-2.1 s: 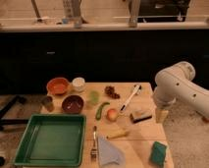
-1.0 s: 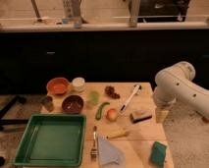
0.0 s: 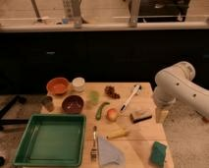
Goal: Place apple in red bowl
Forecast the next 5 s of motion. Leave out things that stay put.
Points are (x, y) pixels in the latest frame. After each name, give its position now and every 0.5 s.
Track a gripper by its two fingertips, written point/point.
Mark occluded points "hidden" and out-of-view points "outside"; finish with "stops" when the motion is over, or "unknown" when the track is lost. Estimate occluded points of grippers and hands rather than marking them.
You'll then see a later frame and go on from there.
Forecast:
robot's right gripper: (158, 121)/(152, 98) (156, 123)/(149, 99) (146, 123)/(138, 101) (138, 124)/(130, 102) (127, 124)/(120, 102) (119, 123)/(110, 102) (116, 123)/(108, 104) (113, 122)/(104, 104) (112, 120)/(104, 103) (116, 120)/(108, 103) (118, 122)/(111, 104)

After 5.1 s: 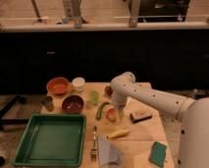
red-yellow apple: (112, 115) (112, 115) (115, 115) (120, 113) (115, 110) (111, 106) (106, 104) (104, 104) (103, 104) (96, 99) (90, 95)
robot's right gripper: (118, 122)/(111, 105) (115, 122)/(109, 108) (115, 116)/(114, 113) (120, 112)/(119, 111) (117, 110)/(117, 108) (112, 105)/(111, 104) (105, 104)/(104, 103) (105, 104)/(104, 103) (104, 104)/(104, 103) (96, 99)/(95, 98) (91, 95)/(90, 94)

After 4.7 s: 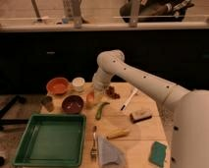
red-yellow apple: (92, 97) (89, 94) (85, 91) (81, 90) (74, 88) (71, 86) (67, 86) (66, 85) (65, 85) stops
robot's right gripper: (93, 97)/(92, 96) (90, 94)/(89, 93) (86, 92)/(85, 91) (82, 89)/(82, 88) (76, 87)/(76, 86) (73, 85)/(72, 84) (69, 84)/(69, 83) (65, 83)/(65, 82) stops

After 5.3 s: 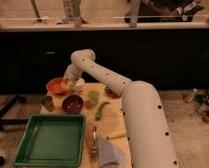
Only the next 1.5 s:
red-yellow apple: (64, 85) (61, 80) (58, 79) (58, 79)
robot's right gripper: (66, 83)/(65, 82) (60, 79)/(60, 78) (58, 78)/(58, 77) (58, 80)/(57, 76)

